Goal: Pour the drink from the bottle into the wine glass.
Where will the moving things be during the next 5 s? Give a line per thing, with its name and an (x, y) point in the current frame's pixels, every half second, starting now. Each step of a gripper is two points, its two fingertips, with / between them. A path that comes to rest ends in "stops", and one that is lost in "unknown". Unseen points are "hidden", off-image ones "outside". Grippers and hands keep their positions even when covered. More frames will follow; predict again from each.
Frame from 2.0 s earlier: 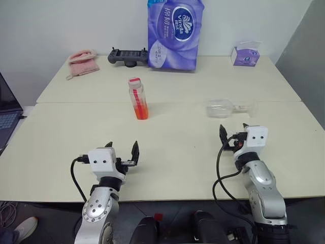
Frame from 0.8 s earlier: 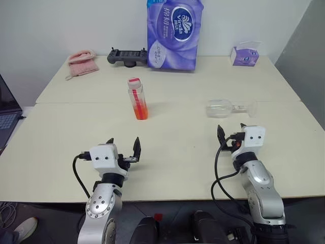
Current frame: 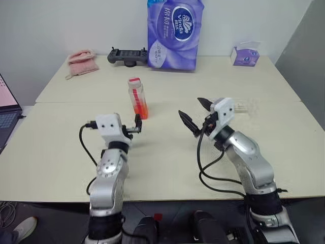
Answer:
clear bottle with orange drink: (138, 101) (139, 99) (138, 100) (138, 100) (138, 98) (160, 114) (173, 123) (175, 127) (189, 138) (182, 134) (177, 129)
white bottle cap with red stripe: (134, 82) (135, 78) (134, 81) (132, 80) (133, 77) (158, 94) (171, 102) (174, 105) (191, 117) (184, 112) (178, 107)
left gripper: (116, 115)/(138, 114) (119, 98)/(140, 96) (122, 99)/(144, 97) (125, 91)/(147, 90) (129, 86)/(144, 86) (152, 100)/(169, 106) (165, 108)/(181, 117) (167, 111)/(183, 119) (182, 121)/(200, 134) (175, 117)/(192, 129) (170, 112)/(186, 123)
right gripper: (178, 110)/(197, 98) (175, 106)/(192, 94) (175, 108)/(192, 95) (174, 108)/(191, 95) (177, 107)/(194, 94) (168, 113)/(179, 94) (166, 110)/(178, 94) (165, 109)/(174, 98) (186, 126)/(184, 111) (178, 119)/(183, 103) (170, 111)/(185, 94)

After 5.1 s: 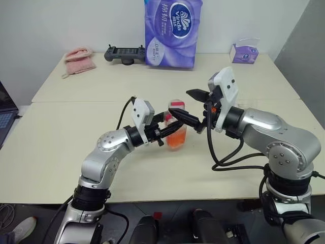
right gripper: (168, 109)/(186, 92) (168, 110)/(187, 97) (173, 111)/(182, 100) (178, 115)/(174, 95) (171, 110)/(180, 87) (166, 107)/(182, 87) (163, 106)/(179, 89) (170, 108)/(185, 90) (178, 102)/(195, 84) (169, 109)/(190, 97) (170, 107)/(189, 98)

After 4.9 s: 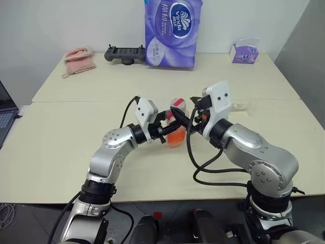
white bottle cap with red stripe: (178, 105) (179, 104) (182, 103) (178, 102) (180, 102) (181, 102) (181, 102) (180, 103) (180, 103) (182, 99) (194, 96)
right gripper: (170, 107)/(190, 98) (172, 107)/(183, 98) (183, 111)/(184, 95) (186, 109)/(185, 85) (168, 104)/(180, 83) (165, 103)/(180, 85) (168, 106)/(182, 88) (174, 114)/(186, 94) (169, 109)/(184, 95) (173, 99)/(181, 92) (183, 95)/(192, 87)

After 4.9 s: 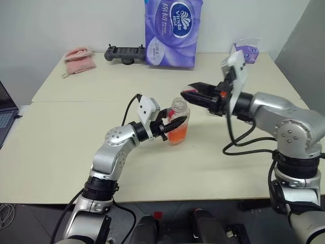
clear bottle with orange drink: (178, 122) (168, 117) (158, 112) (138, 105) (117, 103) (111, 104) stops
white bottle cap with red stripe: (189, 92) (213, 110) (236, 127) (250, 138) hidden hidden (250, 138) stops
clear wine glass: (229, 108) (229, 108) (229, 108) (229, 108) (229, 108) (229, 108) (229, 108) (229, 108) (227, 108) (212, 106) (188, 104)
left gripper: (171, 108)/(187, 116) (160, 103)/(177, 110) (150, 98)/(166, 103) (128, 93)/(145, 96) (106, 91)/(123, 93) (101, 109)/(125, 112) (112, 133)/(132, 139) (161, 135)/(176, 150) (166, 133)/(181, 147) (151, 133)/(167, 144) (136, 134)/(154, 144)
right gripper: (180, 94)/(188, 85) (195, 103)/(206, 94) (210, 113)/(225, 102) (188, 121)/(201, 104) (156, 116)/(171, 98) (175, 118)/(193, 100) (215, 122)/(240, 105) (231, 116)/(241, 97) (229, 113)/(232, 101) (219, 111)/(223, 107) (187, 112)/(193, 110)

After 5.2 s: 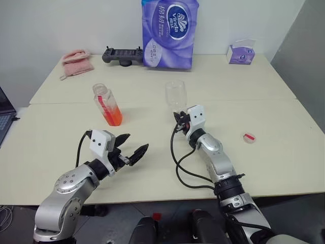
clear bottle with orange drink: (111, 104) (111, 104) (111, 104) (111, 104) (111, 104) (111, 104) (111, 103) (124, 92) (164, 75) (165, 79) (165, 75)
clear wine glass: (178, 104) (180, 108) (182, 112) stops
left gripper: (130, 134)/(149, 144) (128, 134)/(147, 143) (126, 134)/(145, 142) (97, 122)/(121, 126) (93, 106)/(118, 110) (96, 96)/(121, 97) (98, 92)/(122, 93) (115, 81)/(132, 84) (162, 66)/(176, 77) (171, 70)/(174, 87) (179, 70)/(173, 84)
right gripper: (174, 112)/(181, 111) (171, 124)/(183, 119) (168, 137)/(185, 128) (199, 140)/(211, 125) (218, 102)/(225, 78) (214, 107)/(220, 84) (214, 110)/(222, 88) (216, 113)/(227, 92) (208, 122)/(222, 101) (205, 118)/(220, 98) (204, 119)/(219, 99)

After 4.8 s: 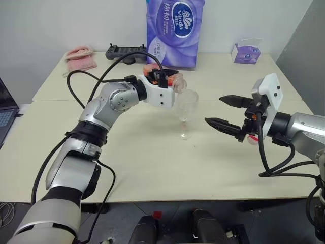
clear bottle with orange drink: (165, 77) (166, 72) (166, 68) (166, 67) (166, 67) (165, 66) (150, 74) (124, 88) (104, 103) (103, 107) (103, 107)
left gripper: (178, 72)/(173, 86) (181, 67)/(173, 81) (181, 64)/(173, 78) (183, 62)/(173, 77) (183, 64)/(174, 78) (181, 63)/(172, 77) (159, 70)/(156, 80) (122, 80)/(130, 85) (93, 91)/(109, 91) (88, 101)/(112, 101) (75, 112)/(99, 112)
right gripper: (204, 119)/(219, 99) (205, 118)/(219, 99) (205, 119)/(219, 99) (205, 119)/(219, 100) (203, 119)/(218, 100) (202, 119)/(217, 99) (188, 117)/(202, 96) (165, 113)/(178, 90) (147, 111)/(158, 86) (148, 113)/(159, 88) (163, 110)/(172, 85)

